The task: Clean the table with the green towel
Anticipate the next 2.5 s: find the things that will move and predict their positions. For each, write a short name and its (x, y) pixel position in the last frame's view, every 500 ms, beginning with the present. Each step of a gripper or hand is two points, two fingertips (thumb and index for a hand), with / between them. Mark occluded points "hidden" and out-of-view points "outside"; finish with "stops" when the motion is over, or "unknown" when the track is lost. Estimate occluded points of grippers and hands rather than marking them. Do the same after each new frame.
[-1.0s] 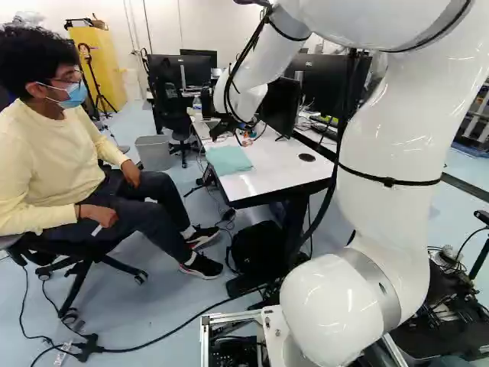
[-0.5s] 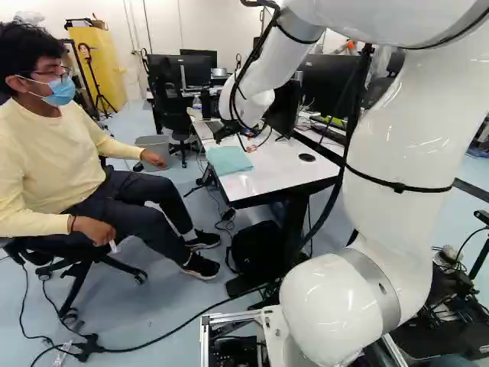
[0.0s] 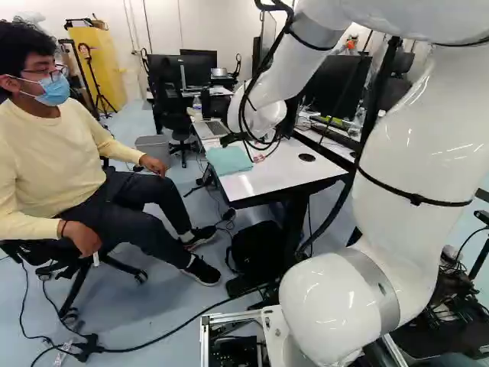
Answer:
white pen-like stick: hidden (155, 172) (144, 183) stops
human hand on the right: (157, 171)/(164, 177) (152, 169)/(158, 174) (147, 177)/(151, 183) stops
robot's right gripper: (225, 146)/(253, 142) (234, 152)/(263, 149) (243, 158)/(274, 156) (249, 164)/(281, 162) (252, 167)/(284, 165) (252, 167)/(285, 166)

